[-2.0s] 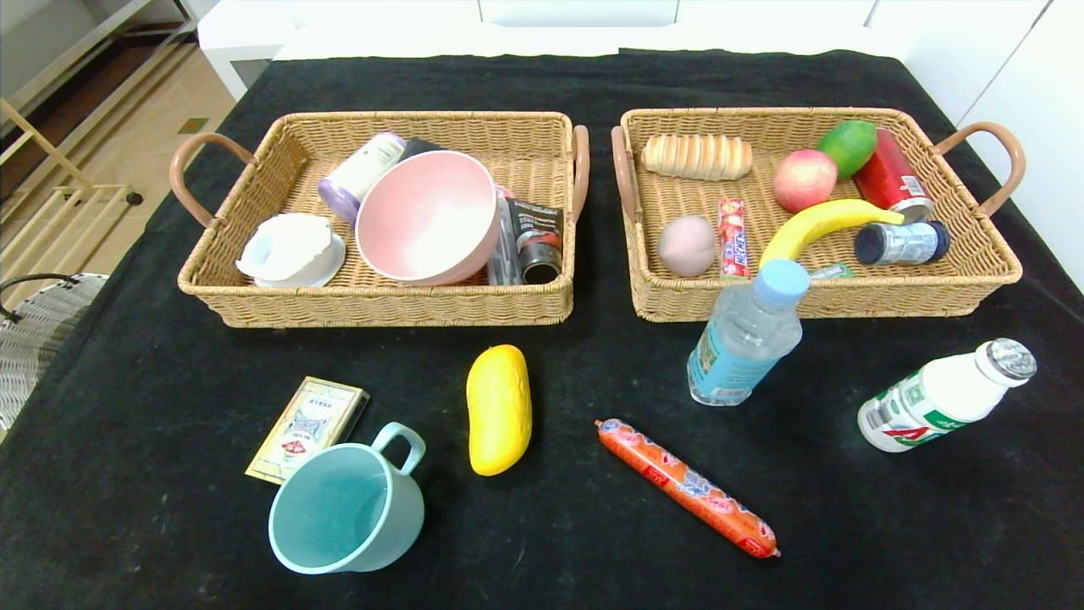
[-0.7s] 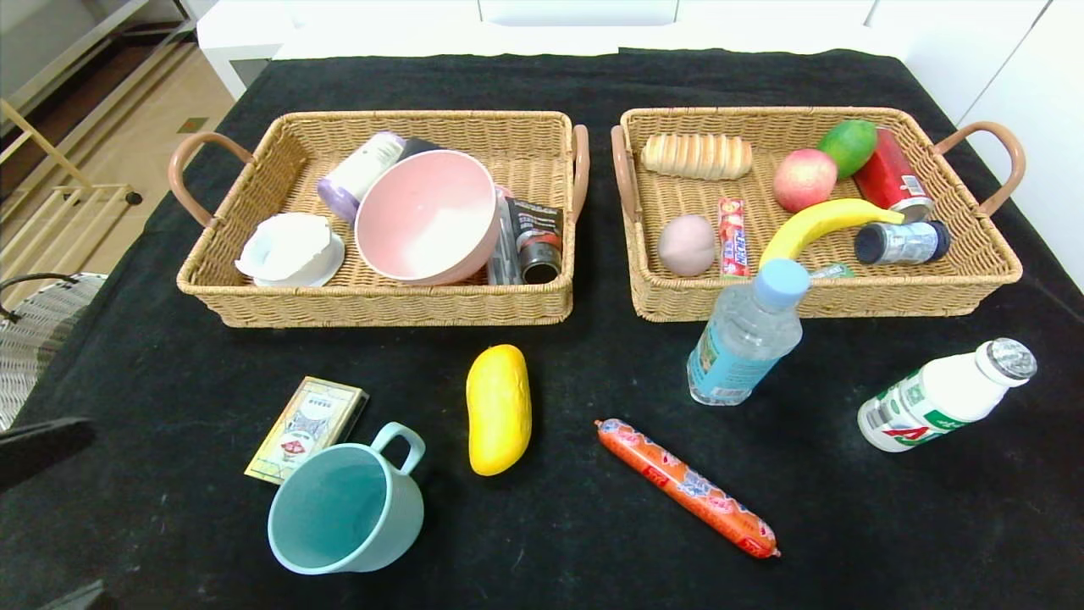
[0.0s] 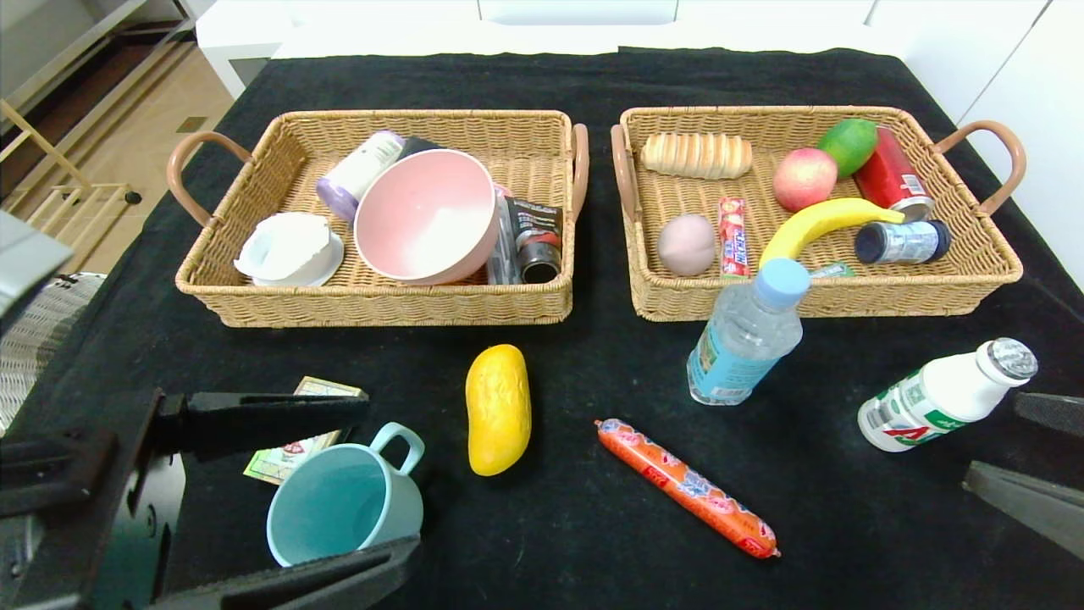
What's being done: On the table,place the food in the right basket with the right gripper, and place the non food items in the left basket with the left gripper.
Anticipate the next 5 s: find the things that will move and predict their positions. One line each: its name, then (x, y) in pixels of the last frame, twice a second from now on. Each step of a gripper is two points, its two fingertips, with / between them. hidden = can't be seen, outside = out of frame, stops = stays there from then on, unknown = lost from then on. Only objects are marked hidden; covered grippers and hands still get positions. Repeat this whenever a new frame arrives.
white milk drink bottle: (940, 398) (940, 398) (940, 398) (940, 398) (939, 396) (938, 393) (936, 393) (930, 392) (930, 390) (931, 394) (973, 281)
left gripper: (368, 403)/(418, 542) (372, 414)/(420, 553) (359, 412)/(411, 551) (356, 417)/(408, 556) (352, 421)/(403, 561) (346, 423)/(395, 564) (341, 425)/(388, 570) (337, 430)/(383, 577) (334, 435)/(379, 586) (332, 437)/(376, 594) (325, 430)/(367, 591)
right gripper: (965, 474)/(1015, 400) (942, 489)/(994, 419) (974, 524)/(1044, 468) (939, 449)/(1040, 424) (895, 395)/(1011, 381) (851, 374)/(968, 351) (853, 368)/(954, 349) (876, 363)/(943, 354) (877, 361)/(942, 352) (877, 366)/(943, 357) (919, 251)/(985, 244)

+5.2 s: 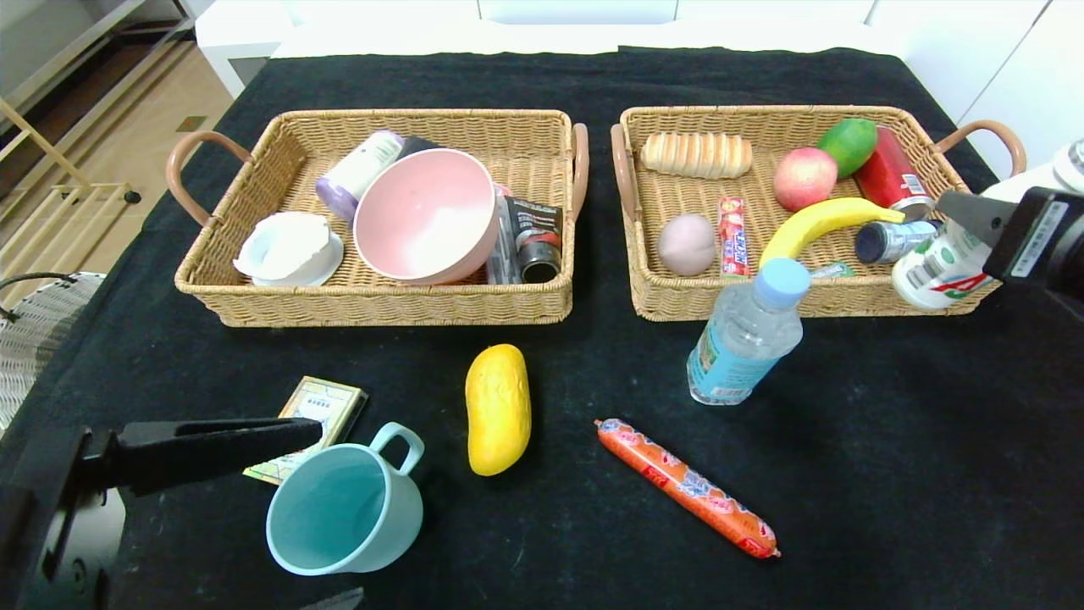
white milk drink bottle: (991, 232) (923, 170) (862, 176) (832, 185) (821, 193) (816, 205) (833, 228) (849, 249) stops
yellow banana: (820, 224) (820, 224) (820, 224) hidden hidden hidden hidden (803, 209) stops
small jar with dark blue lid: (901, 242) (901, 242) (901, 242) (901, 242) (901, 242) (901, 242) hidden hidden hidden hidden (925, 234)
left gripper: (322, 427)/(362, 590) (315, 413)/(356, 577) (314, 413)/(355, 578) (313, 414)/(353, 580) (312, 415)/(351, 582) (312, 416)/(349, 584) (313, 420)/(351, 587) (314, 424)/(353, 590) (323, 429)/(365, 593) (332, 435)/(377, 596) (340, 438)/(388, 598)
right gripper: (937, 202)/(1003, 195) (875, 144)/(936, 139) (818, 154)/(878, 147) (790, 163)/(850, 156) (779, 168)/(841, 162) (778, 177)/(844, 170) (813, 199)/(898, 191) (845, 225)/(948, 216) (839, 328)/(936, 298) (833, 430)/(924, 380) (804, 498)/(893, 435)

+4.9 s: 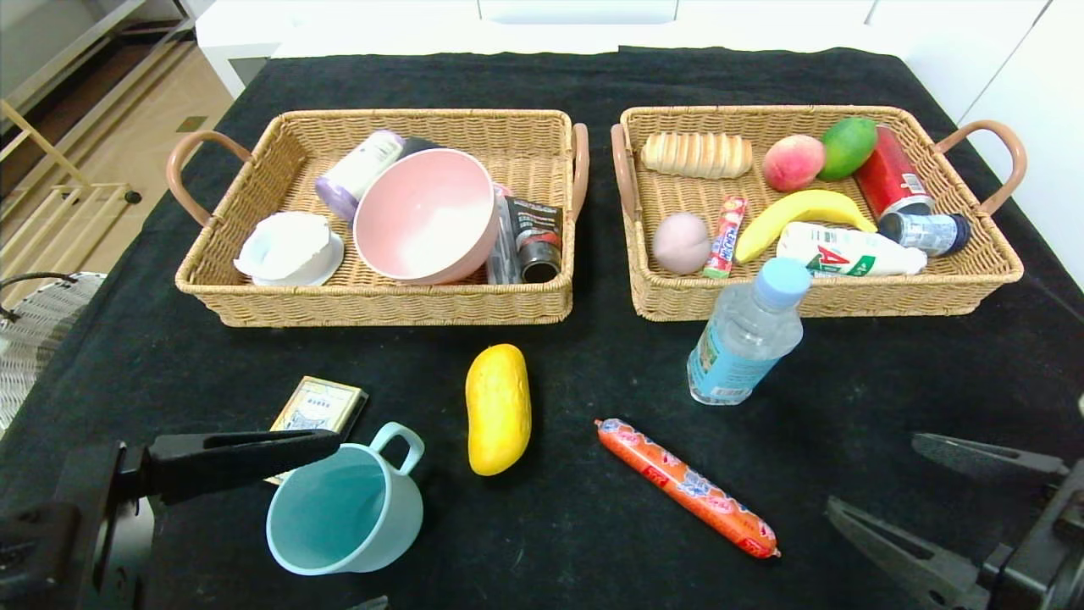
clear water bottle with blue label: (745, 336) (745, 336) (745, 336) (745, 336) (745, 336) (745, 336) (747, 334) (749, 334) (751, 333) (767, 306) (806, 227)
right gripper: (828, 505)/(915, 441) (741, 475)/(839, 416) (711, 390)/(823, 358) (695, 354)/(809, 336) (690, 331)/(803, 321) (687, 321)/(799, 313) (696, 322)/(786, 316) (704, 322)/(779, 317) (708, 322)/(782, 317) (721, 296)/(798, 292) (750, 220)/(835, 217)

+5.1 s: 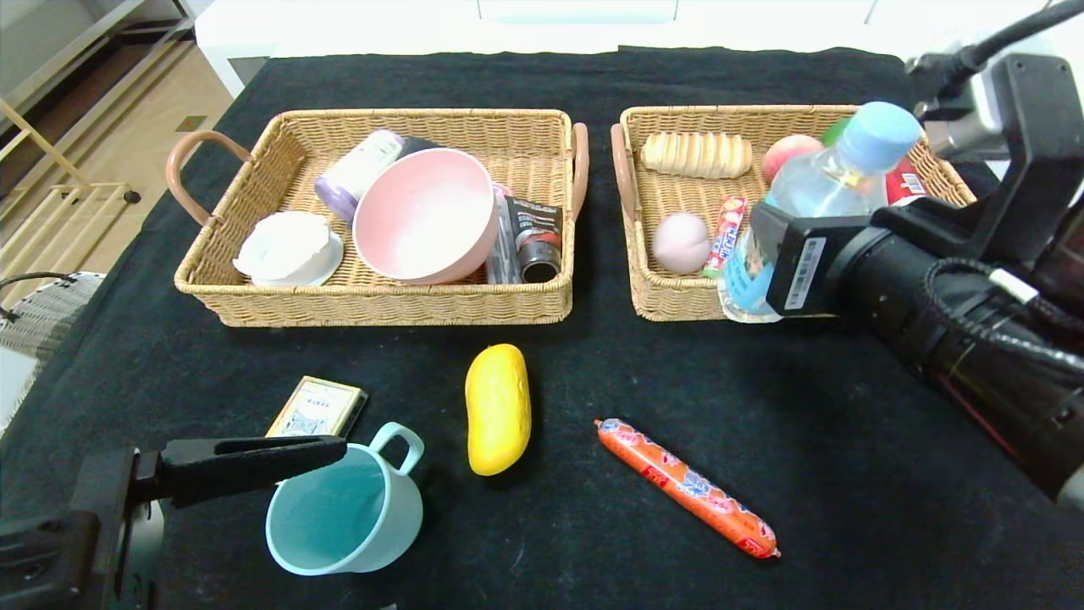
clear water bottle with blue label: (811, 217) (810, 129) (784, 130) (780, 136) (776, 139) (744, 139) (705, 162) (683, 185) stops
left gripper: (345, 444)/(395, 607) (342, 438)/(391, 601) (339, 425)/(388, 586) (340, 426)/(390, 587) (340, 427)/(391, 588) (340, 427)/(391, 588) (340, 427)/(392, 589) (340, 427)/(392, 589) (335, 423)/(385, 585) (315, 410)/(364, 575) (297, 400)/(347, 568)
right gripper: (754, 210)/(840, 207) (760, 121)/(840, 119) (747, 124)/(815, 122) (743, 131)/(810, 128) (738, 135)/(807, 131) (726, 144)/(815, 132) (719, 195)/(820, 174) (707, 285)/(808, 249) (678, 414)/(770, 349) (653, 510)/(736, 442) (641, 521)/(722, 455)

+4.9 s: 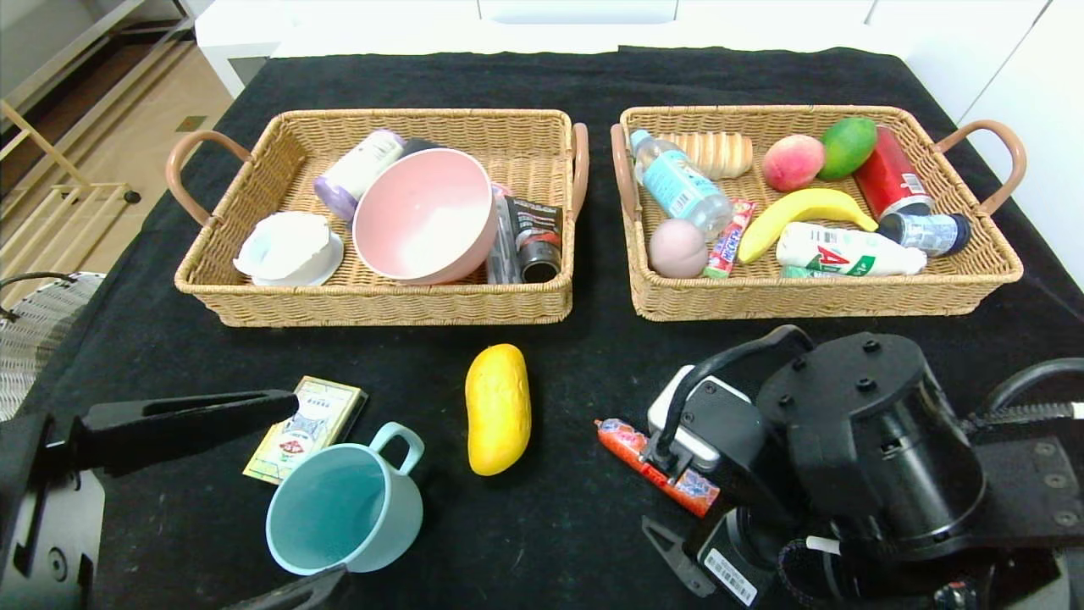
red wrapped sausage: (688, 488) (688, 488) (688, 487) (690, 485) (693, 485) (697, 474) (711, 422) (755, 313) (779, 230) (785, 185) (776, 174)
right gripper: (642, 522)/(723, 456) (635, 513)/(714, 453) (644, 504)/(704, 459) (660, 493)/(692, 468) (662, 493)/(694, 468) (667, 483)/(699, 458) (683, 434)/(715, 408) (729, 318)/(763, 298) (751, 237)/(787, 220) (754, 193)/(792, 178) (744, 181)/(785, 169)

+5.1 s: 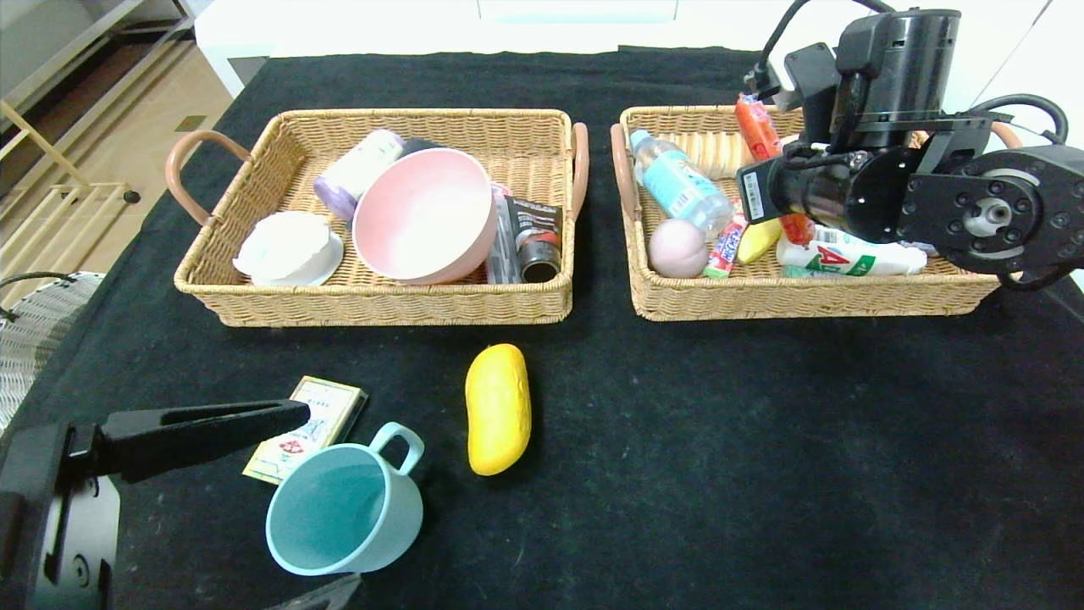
red wrapped sausage: (774, 171) (756, 199) (748, 209) stops
left gripper: (308, 410)/(361, 576) (308, 410)/(361, 576) (310, 411)/(363, 576) (314, 413)/(367, 576) (325, 421)/(379, 580) (331, 426)/(389, 581) (329, 423)/(393, 571) (331, 421)/(398, 561) (301, 380)/(392, 485) (248, 384)/(352, 467) (189, 409)/(302, 476)
right gripper: (742, 178)/(783, 166) (724, 185)/(797, 162) (714, 190)/(801, 161) (699, 216)/(788, 180) (699, 266)/(791, 220) (695, 296)/(786, 246) (705, 335)/(789, 281) (725, 363)/(800, 313) (739, 365)/(813, 316) (748, 361)/(823, 312) (757, 357)/(833, 307)

